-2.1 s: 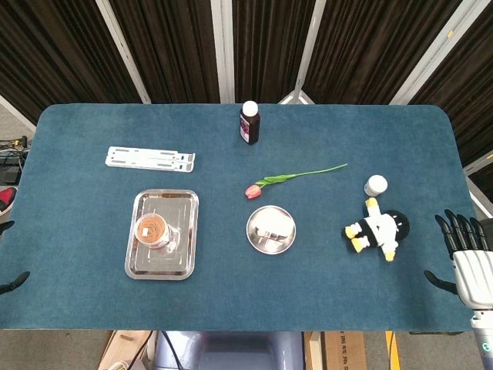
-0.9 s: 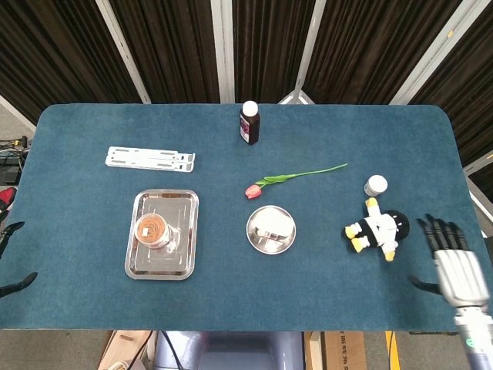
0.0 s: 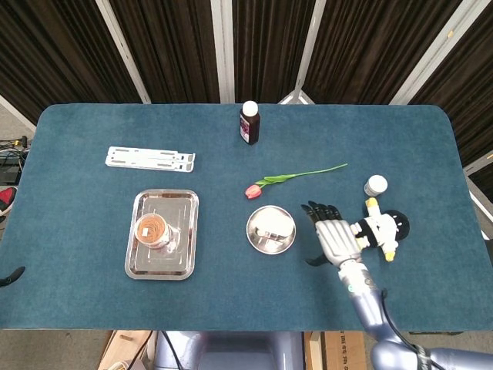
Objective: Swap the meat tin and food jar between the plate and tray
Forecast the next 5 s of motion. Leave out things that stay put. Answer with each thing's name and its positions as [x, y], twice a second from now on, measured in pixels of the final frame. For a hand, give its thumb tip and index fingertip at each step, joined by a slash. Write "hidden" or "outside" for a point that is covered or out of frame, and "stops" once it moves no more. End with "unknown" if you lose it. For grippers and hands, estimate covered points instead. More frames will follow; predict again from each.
rectangular meat tin: [273, 227] [273, 227] [272, 226] [268, 224] [254, 220] [238, 210] [223, 201] [215, 198] stops
left robot hand: [24, 268]/[2, 218] [12, 267]/[0, 218] [8, 267]/[0, 218] [8, 267]/[0, 218] [6, 267]/[0, 218] [2, 267]/[0, 218] outside outside outside [24, 262]/[16, 211] [69, 257]/[62, 206]
right robot hand: [307, 261]/[302, 206] [282, 252]/[277, 203] [273, 241]/[273, 209] [268, 237]/[271, 208] [256, 233]/[258, 204] [239, 223]/[241, 192] [225, 214]/[223, 184] [223, 211]/[215, 174] [245, 212]/[235, 165] [306, 229]/[301, 177] [388, 264]/[392, 211]

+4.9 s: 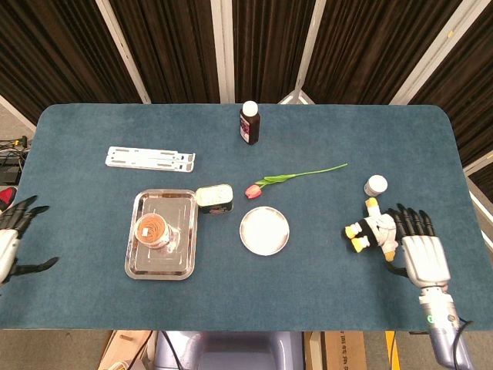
clear jar of brown food: [153, 230] [153, 230] [153, 230] [153, 234] [162, 235] [188, 241] [213, 247] [212, 251] stops
left robot hand: [58, 259]/[49, 207] [115, 251]/[118, 203] [145, 256]/[156, 207] [150, 254]/[161, 215] [162, 254]/[173, 218] [188, 261]/[202, 224] [210, 266]/[226, 230] [206, 270]/[223, 230] [217, 270]/[235, 230] [212, 240]/[221, 196] [199, 221]/[202, 171]
right robot hand: [386, 264]/[388, 210] [396, 265]/[408, 213] [398, 266]/[411, 213] [397, 267]/[410, 213] [397, 267]/[411, 212] [399, 266]/[415, 211] [402, 263]/[420, 210] stops

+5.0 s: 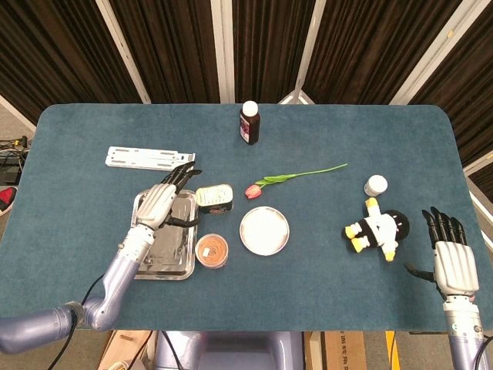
rectangular meat tin: [214, 199] [214, 199] [216, 200] [219, 197] [202, 192] [171, 199] [157, 211] [156, 220] stops
left robot hand: [199, 221]/[202, 171] [197, 219]/[199, 173] [206, 220]/[214, 186] [210, 214]/[219, 184] [192, 210]/[201, 179] [163, 215]/[170, 186] [149, 226]/[155, 197] [149, 236]/[153, 203] [140, 241]/[141, 198] [87, 251]/[77, 201] [52, 258]/[37, 208]
right robot hand: [405, 264]/[423, 210] [404, 263]/[422, 210] [404, 264]/[421, 211] [402, 265]/[419, 211] [400, 266]/[414, 213] [398, 268]/[409, 215] [398, 268]/[410, 215] [398, 269]/[410, 215] [398, 269]/[411, 215] [386, 274]/[393, 220] [334, 272]/[326, 218]

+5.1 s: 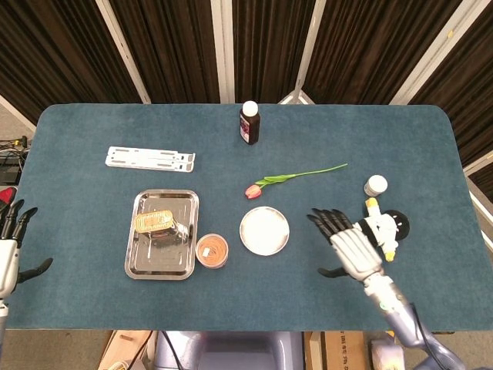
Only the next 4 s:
clear jar of brown food: [212, 251] [212, 251] [212, 251] [212, 252] [211, 257] [229, 248] [256, 232] [271, 227] [271, 227]
left robot hand: [52, 259]/[37, 209] [49, 255]/[32, 206] [42, 252]/[21, 203] [37, 249]/[14, 202] [36, 248]/[12, 204] [35, 249]/[11, 205] [36, 249]/[12, 205] [39, 250]/[16, 206] [41, 252]/[21, 208]
right robot hand: [319, 271]/[308, 216] [260, 280]/[240, 226] [237, 280]/[216, 229] [228, 277]/[210, 232] [219, 276]/[204, 238] [235, 265]/[222, 228] [260, 250]/[249, 211] [280, 243]/[270, 199] [302, 237]/[293, 183]

